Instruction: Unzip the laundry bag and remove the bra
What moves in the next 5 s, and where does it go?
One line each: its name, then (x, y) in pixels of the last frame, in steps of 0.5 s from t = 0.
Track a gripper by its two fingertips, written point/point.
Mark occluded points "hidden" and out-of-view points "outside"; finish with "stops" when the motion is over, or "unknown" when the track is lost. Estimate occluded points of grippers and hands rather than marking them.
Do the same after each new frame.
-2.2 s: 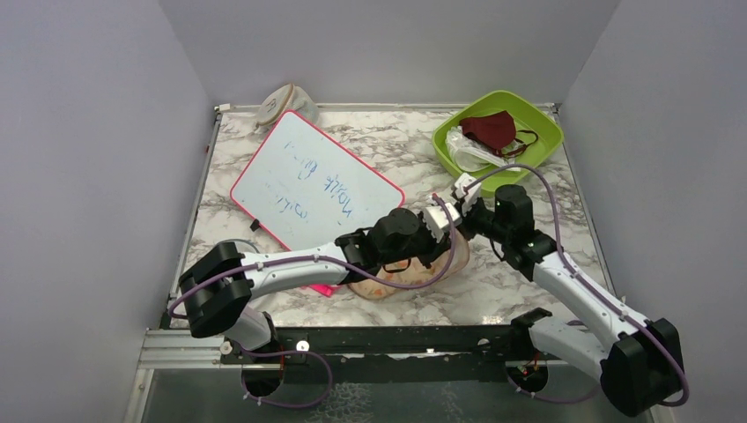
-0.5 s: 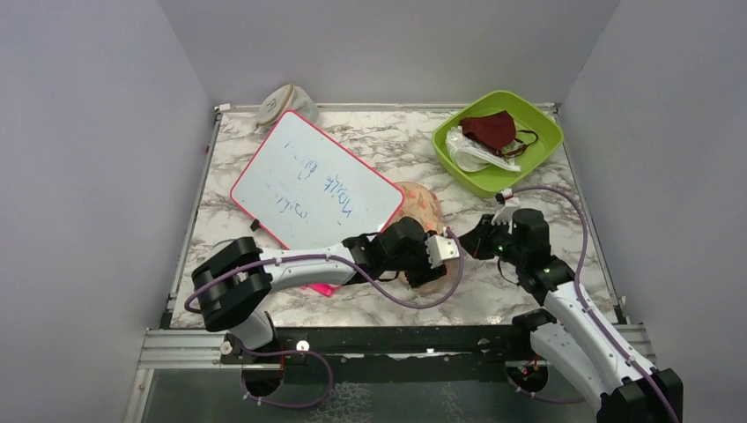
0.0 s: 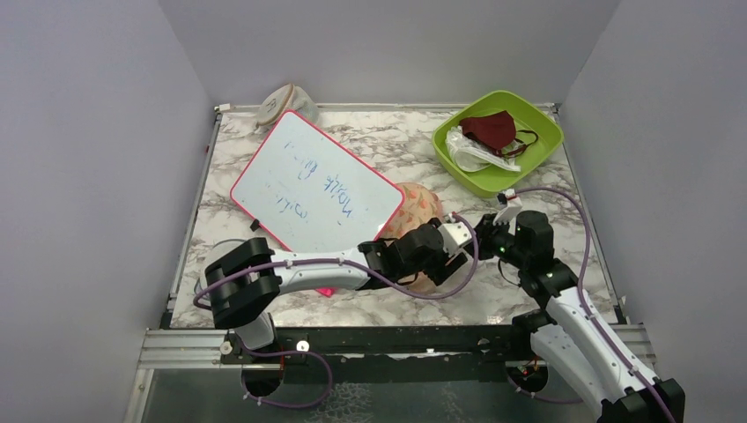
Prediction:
robot's left gripper: (441, 245)/(454, 264) (441, 253)/(443, 255) (434, 266)/(435, 268) (431, 273)/(431, 275) (420, 281)/(421, 284) (407, 273)/(408, 275) (403, 264)/(404, 266) (403, 264)/(404, 267) (404, 266)/(405, 268) (404, 266)/(405, 269) (409, 269)/(412, 276)
robot's right gripper: (456, 237)/(457, 237) (454, 237)/(454, 237) (448, 230)/(449, 230) (444, 217)/(444, 217) (441, 199)/(442, 198) (438, 241)/(450, 232) (431, 244)/(438, 233) (429, 244)/(436, 234) (424, 251)/(430, 240) (435, 228)/(446, 213) (452, 200)/(478, 194)

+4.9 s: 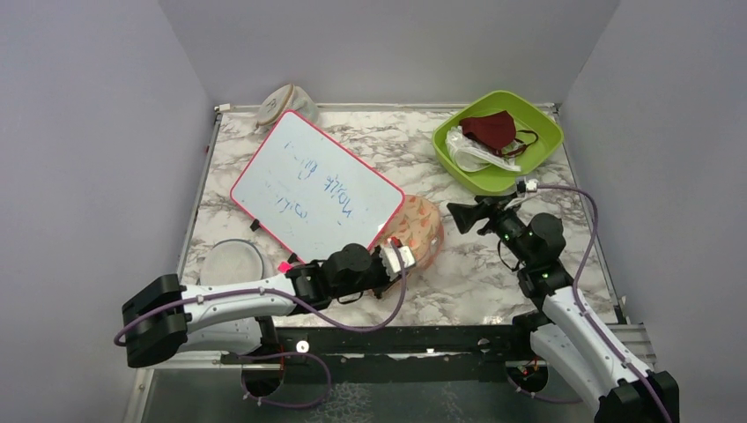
robot's left gripper: (406, 269)/(407, 272) (417, 259)/(432, 289) (427, 255)/(440, 270) (419, 265)/(420, 266) (416, 254)/(418, 255) (416, 256)/(418, 257) (418, 255)/(420, 256) (416, 250)/(418, 251) stops
robot's right gripper: (449, 203)/(475, 196) (460, 195)/(489, 194) (477, 193)/(510, 197) (463, 207)/(493, 208) (435, 243)/(446, 240) (426, 249)/(432, 248) (425, 251)/(429, 251) (430, 250)/(437, 250) (428, 254)/(432, 249) (419, 268)/(422, 264) (419, 252)/(423, 245)

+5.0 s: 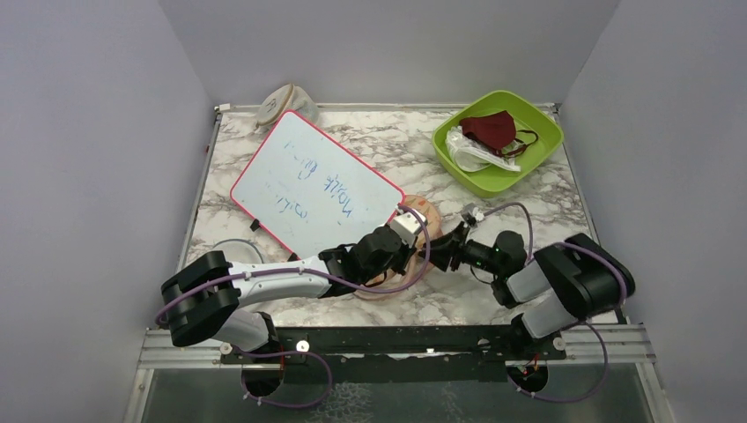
robot's left gripper: (414, 247)/(416, 248) (412, 244)/(414, 245) (410, 242)/(412, 244) (410, 243)/(412, 244) (410, 243)/(412, 244) (410, 243)/(412, 244) (409, 241)/(411, 242) (408, 244)/(425, 260) (409, 244)/(414, 249) (410, 240)/(412, 241) (405, 241)/(407, 243)
robot's right gripper: (419, 251)/(423, 244) (422, 250)/(427, 242) (419, 259)/(423, 251) (413, 254)/(416, 248) (412, 251)/(413, 248) (410, 247)/(411, 247) (416, 241)/(417, 241) (418, 243)/(419, 242) (421, 243)/(422, 243) (424, 237)/(425, 237) (433, 226)/(434, 226)

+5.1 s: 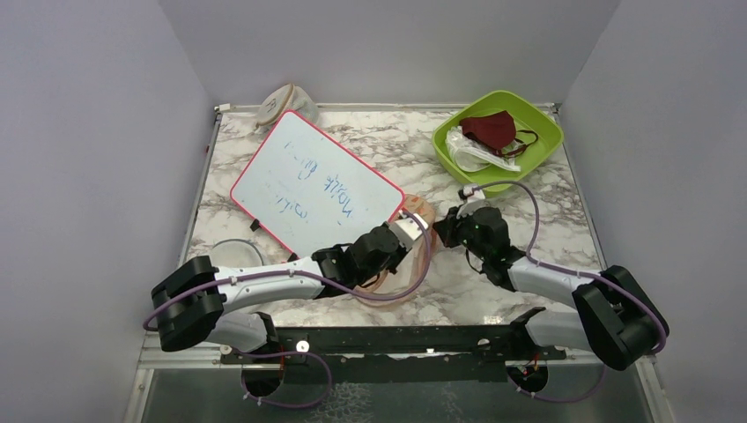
peach patterned mesh laundry bag: (400, 254) (403, 256) (399, 260) (398, 262) (395, 265) (400, 272) (409, 269) (414, 253) (417, 250) (416, 246) (415, 240)
robot's left gripper: (405, 242)/(407, 244) (410, 248)/(412, 250) (416, 241)/(432, 261) (431, 229)/(445, 243) (432, 233)/(433, 235) (437, 245)/(438, 248) (440, 241)/(440, 244) (440, 235)/(445, 254) (448, 218)/(468, 245) (456, 227)/(458, 230) (440, 228)/(441, 231)
robot's right gripper: (435, 223)/(435, 222) (441, 211)/(442, 211) (444, 218)/(445, 218) (444, 223)/(445, 223) (444, 223)/(445, 223) (440, 216)/(440, 215) (437, 210)/(438, 209) (463, 204)/(464, 204) (462, 215)/(463, 215) (463, 216)/(464, 215) (455, 213)/(455, 213)

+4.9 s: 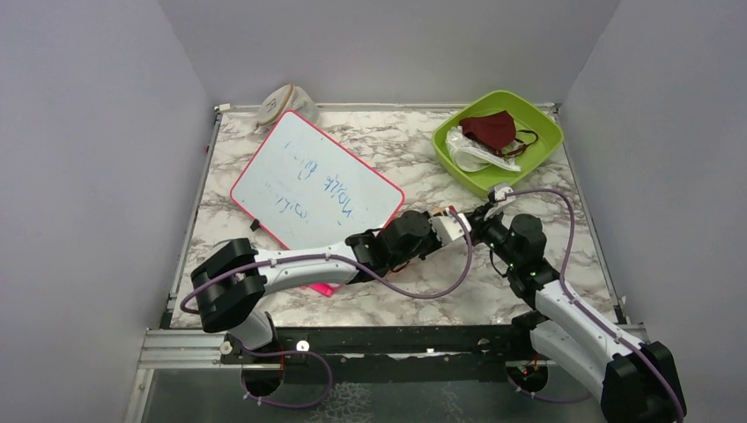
peach patterned mesh laundry bag: (416, 240) (413, 241) (410, 243) (410, 243) (429, 250) (430, 251) (430, 251) (435, 255) (449, 263) (455, 261) (455, 253)
robot's left gripper: (441, 228)/(442, 230) (438, 227)/(439, 230) (442, 228)/(443, 230) (451, 222)/(452, 224) (466, 231)/(475, 243) (454, 238)/(462, 268) (425, 252)/(425, 276) (426, 257)/(426, 263) (466, 268)/(467, 270) (470, 241)/(471, 243) (440, 205)/(448, 214)
robot's right gripper: (455, 214)/(456, 214) (456, 214)/(457, 214) (447, 211)/(448, 211) (468, 187)/(499, 195) (514, 161)/(551, 177) (515, 180)/(554, 185) (511, 188)/(552, 188) stops

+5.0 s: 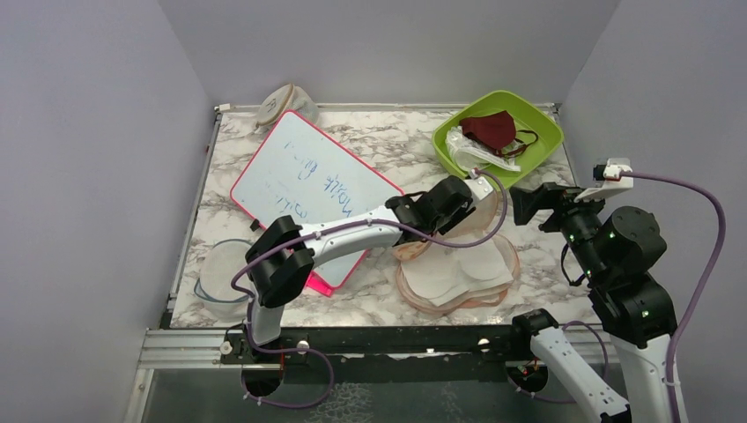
robot's left gripper: (441, 205)/(448, 214) (418, 173)/(437, 195) (397, 129)/(429, 158) (366, 149)/(401, 178) stops
robot's right gripper: (513, 186)/(555, 185) (516, 185)/(558, 184) (494, 196)/(533, 197) (439, 214)/(464, 219) (400, 200)/(421, 206) (405, 205)/(429, 209) (417, 201)/(445, 202) (421, 200)/(452, 200) (442, 220)/(474, 235) (437, 231)/(467, 247) (440, 245)/(467, 259)

